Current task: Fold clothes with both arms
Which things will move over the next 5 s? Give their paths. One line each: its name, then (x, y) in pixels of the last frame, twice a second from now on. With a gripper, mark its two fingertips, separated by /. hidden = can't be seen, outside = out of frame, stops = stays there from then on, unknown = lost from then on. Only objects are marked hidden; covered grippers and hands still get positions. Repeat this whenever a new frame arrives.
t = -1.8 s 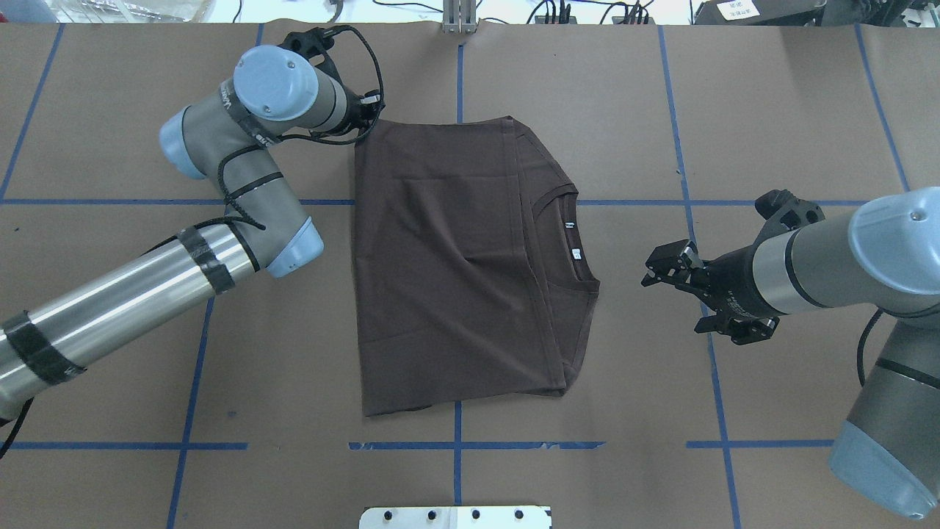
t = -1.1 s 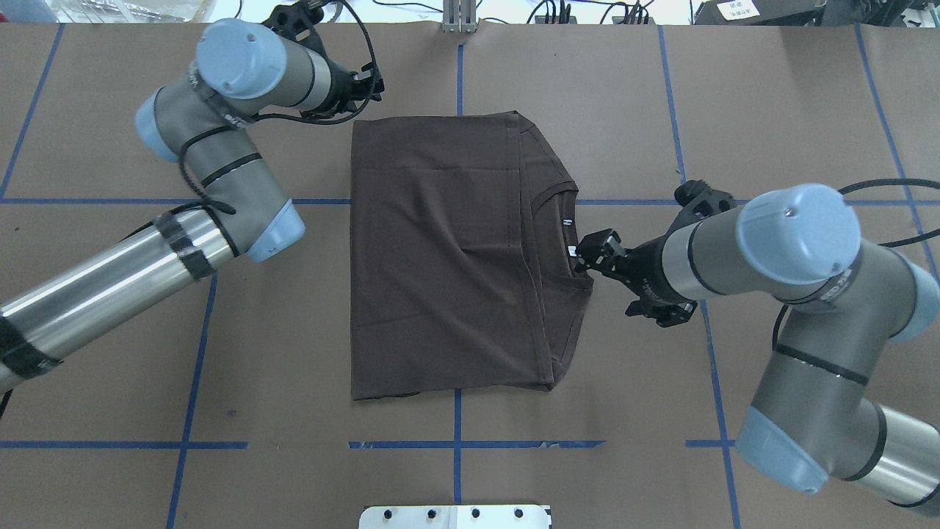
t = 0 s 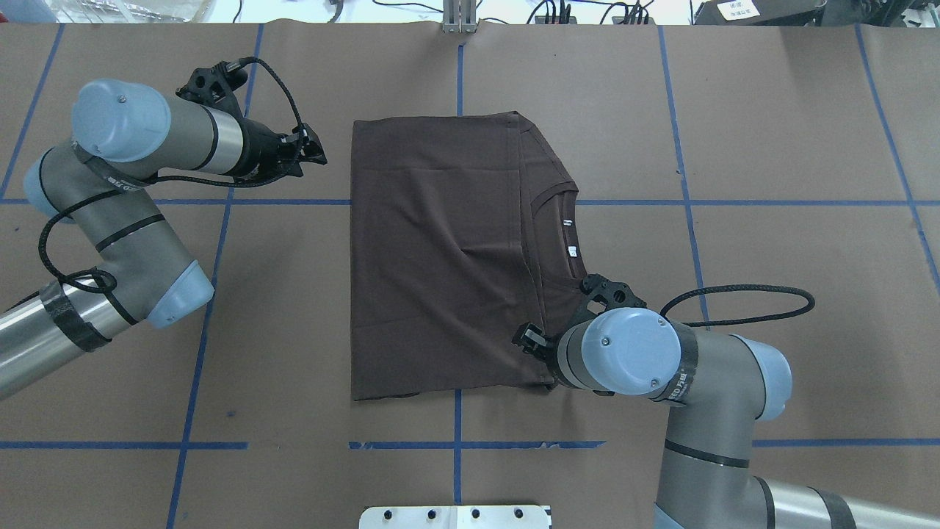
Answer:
dark brown T-shirt: (461, 256) (461, 256) (461, 256) (461, 256) (461, 256) (462, 262) (469, 286) (474, 304) stops
robot's left gripper: (301, 170)/(324, 159) (303, 171)/(325, 159) (303, 172)/(325, 160) (298, 173)/(320, 162) (298, 174)/(320, 163) (299, 186)/(321, 173) (332, 254)/(354, 239) (343, 386)/(368, 369) (339, 439)/(365, 422) (342, 454)/(367, 438) (345, 456)/(369, 441)
robot's right gripper: (530, 349)/(576, 376) (534, 358)/(575, 382) (539, 363)/(570, 381) (542, 369)/(567, 383) (552, 376)/(553, 377) (548, 377)/(550, 378) (554, 416)/(556, 417) (560, 431)/(562, 432) stops

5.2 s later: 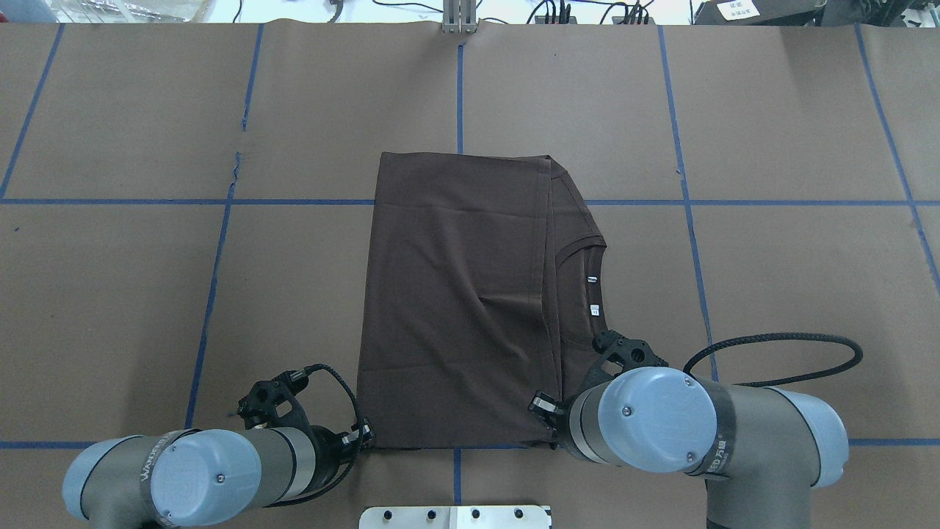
dark brown T-shirt: (474, 304) (474, 304) (478, 307) (482, 311) (486, 293) (488, 274) stops
robot's left gripper: (348, 455)/(369, 443) (360, 447)/(361, 446) (361, 432)/(361, 432) (371, 418)/(371, 418) (388, 303)/(388, 303) (384, 222)/(385, 221) (357, 152)/(379, 138) (280, 128)/(304, 118) (49, 83)/(76, 89) outside outside
robot's right gripper: (561, 431)/(562, 432) (561, 431)/(562, 432) (562, 435)/(564, 436) (578, 413)/(580, 414) (572, 306)/(573, 307) (554, 224)/(555, 225) (539, 121)/(565, 138) (622, 100)/(669, 125) (830, 94)/(886, 95) (921, 112)/outside (930, 125)/outside

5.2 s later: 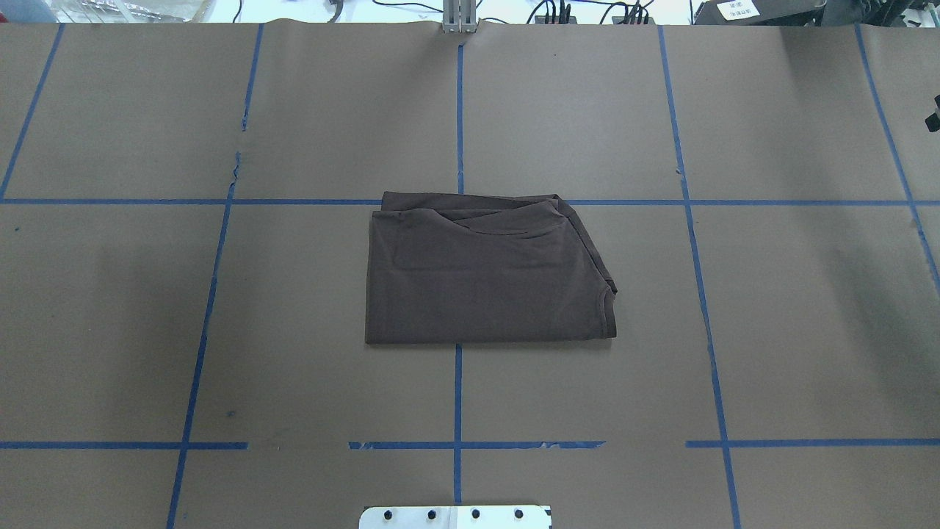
robot's right gripper: (932, 128)/outside outside outside outside outside outside outside outside outside outside outside

